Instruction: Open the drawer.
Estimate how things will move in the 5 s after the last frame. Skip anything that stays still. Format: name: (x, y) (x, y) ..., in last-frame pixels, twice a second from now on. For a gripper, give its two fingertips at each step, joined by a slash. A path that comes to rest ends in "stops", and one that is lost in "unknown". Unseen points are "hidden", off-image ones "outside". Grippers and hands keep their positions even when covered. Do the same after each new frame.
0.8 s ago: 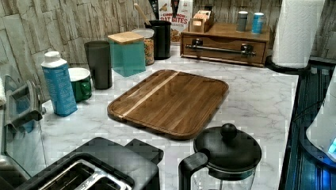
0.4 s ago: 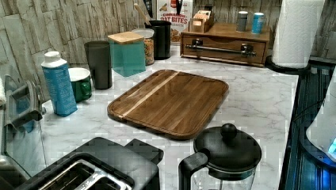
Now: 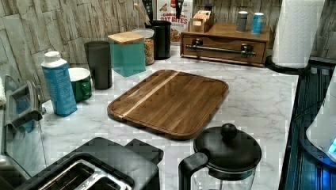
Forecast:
black robot gripper: (151, 20)/(178, 19) (167, 28)/(186, 28) (187, 31)/(198, 29) (203, 33)/(211, 28) (211, 38)/(218, 31) (210, 49)/(217, 40) (210, 57)/(216, 48) (210, 61)/(216, 51) (212, 64)/(217, 55) (214, 66)/(216, 61) (209, 72)/(211, 69)

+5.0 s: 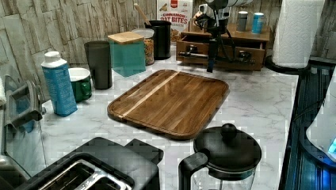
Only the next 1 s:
black robot gripper: (209, 72)/(211, 69) (206, 77)/(208, 73) (203, 81)/(205, 77)

